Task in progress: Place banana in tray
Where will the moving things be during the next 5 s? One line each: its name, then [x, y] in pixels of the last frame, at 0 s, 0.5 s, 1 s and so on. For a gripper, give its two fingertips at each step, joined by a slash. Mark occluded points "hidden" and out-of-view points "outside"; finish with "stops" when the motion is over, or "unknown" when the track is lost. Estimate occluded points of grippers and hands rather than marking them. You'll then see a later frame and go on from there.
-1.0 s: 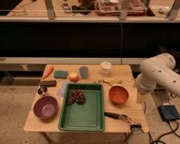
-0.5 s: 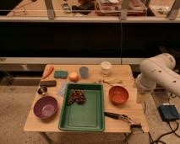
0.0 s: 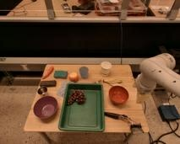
robot's right gripper: [138, 102]/[134, 85] [138, 102]/[134, 85] [138, 102]/[134, 85] [134, 93]/[130, 76] [124, 76]/[122, 61] [116, 67]/[115, 55] [116, 69]/[116, 57] [116, 75]/[116, 63] [117, 78]/[116, 66] [116, 83]/[114, 71] [115, 83]/[114, 75]

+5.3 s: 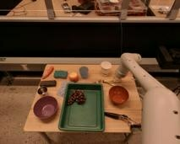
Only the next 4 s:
peeled yellow banana: [112, 82] [113, 80] [113, 71] [109, 83] [106, 95] [98, 106] [87, 115] [80, 122] [85, 119]
robot's right gripper: [114, 81]/[113, 78] [115, 77]/[114, 76] [116, 70]/[116, 69] [112, 80]/[112, 79] [105, 95]/[105, 94] [102, 97]/[101, 96] [85, 108]/[84, 107] [83, 122]/[77, 115] [91, 120]/[81, 104]

